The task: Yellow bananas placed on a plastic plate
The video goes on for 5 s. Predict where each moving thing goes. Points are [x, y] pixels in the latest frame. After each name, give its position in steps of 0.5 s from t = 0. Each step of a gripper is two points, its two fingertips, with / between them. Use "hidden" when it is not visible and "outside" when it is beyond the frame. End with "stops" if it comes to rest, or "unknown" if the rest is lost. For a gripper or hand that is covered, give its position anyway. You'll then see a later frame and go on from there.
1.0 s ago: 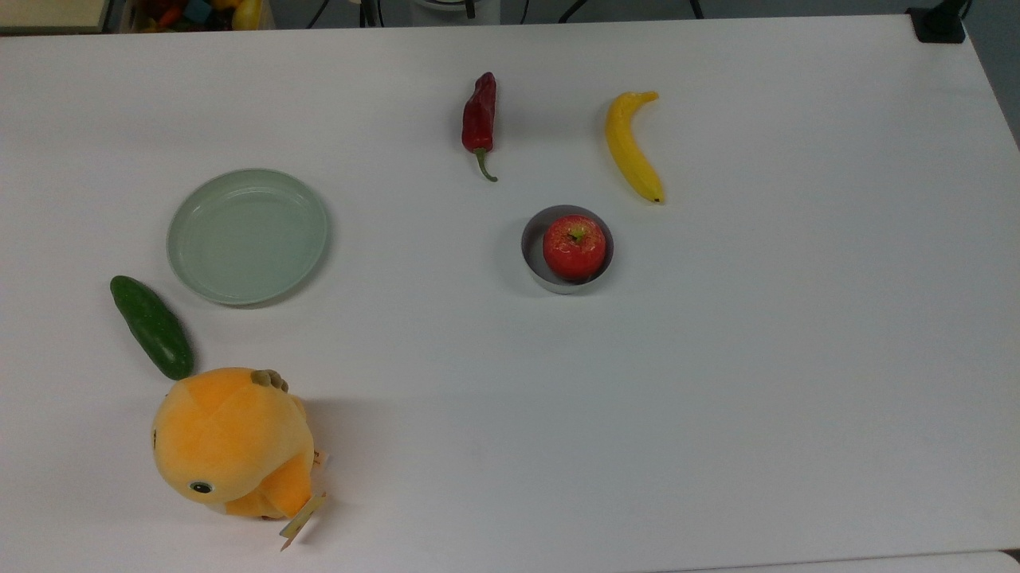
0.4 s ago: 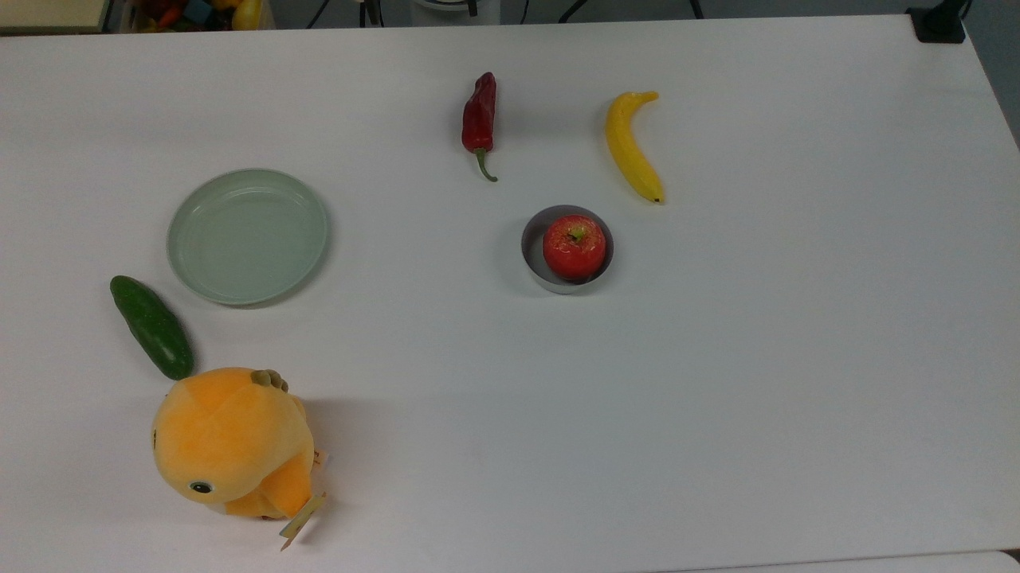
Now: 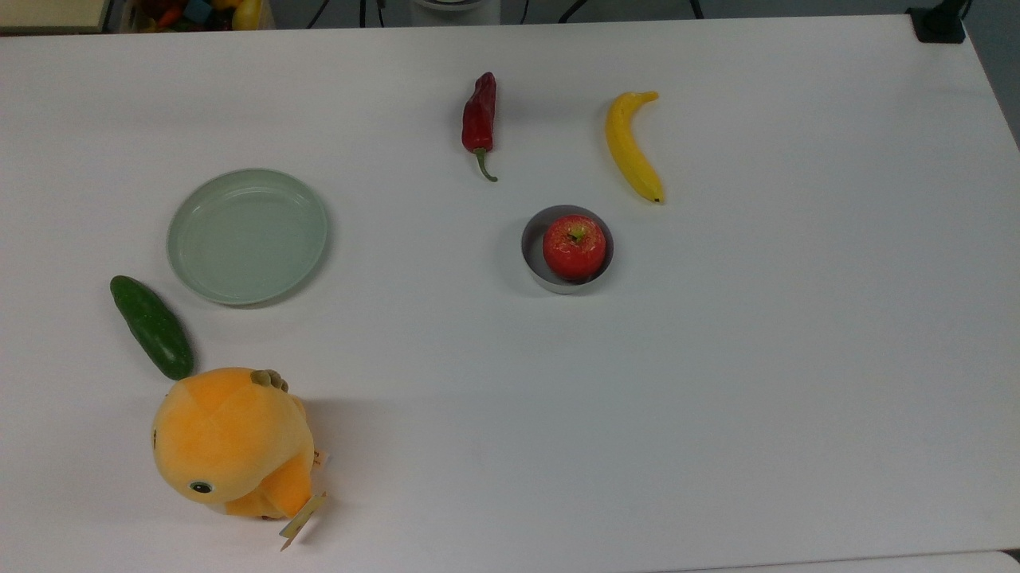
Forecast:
yellow banana: [630, 146] [630, 146] [630, 146] [630, 146] [630, 146] [630, 146] [630, 146] [628, 145] [626, 134] [600, 98] [503, 86]
gripper: [385, 2]/outside outside [503, 22]/[569, 1] [542, 63]/[604, 47] [571, 101]/[633, 88] [579, 122]/[641, 108] [581, 135]/[636, 120] [600, 134]/[619, 129] [599, 124]/[619, 119] [582, 80]/[606, 77] [472, 73]/[499, 68]

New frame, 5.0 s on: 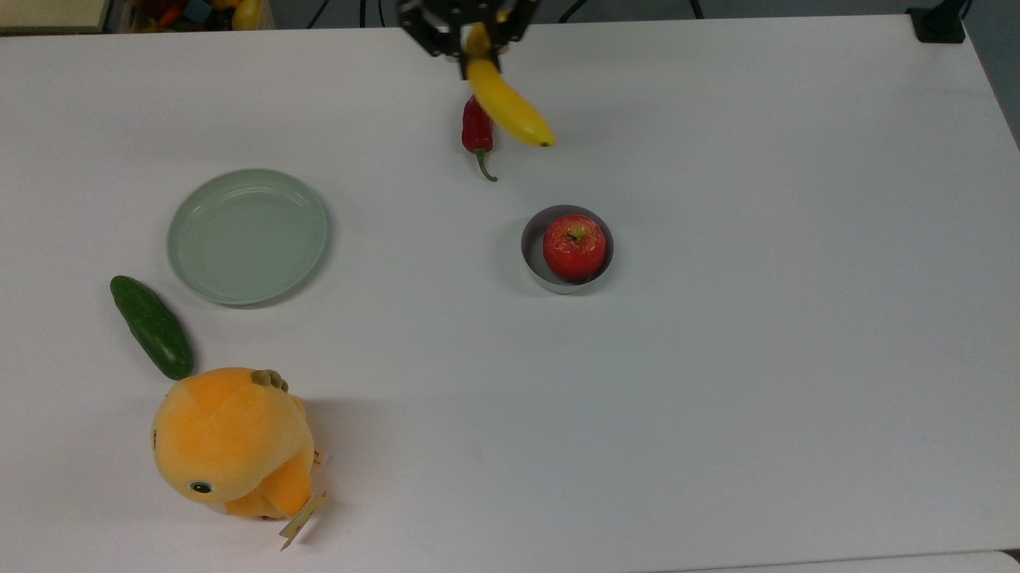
yellow banana: [499, 86] [381, 111] [301, 181] [247, 233] [234, 243] stops
gripper: [465, 73]/[492, 68] [347, 104]/[374, 98] [268, 176]/[295, 173] [216, 225]/[242, 224] [204, 235]/[230, 234] [170, 228]/[243, 225] [143, 173]/[224, 180] [176, 55]/[258, 68] [260, 4]/[341, 16] outside [404, 3]/[493, 7]

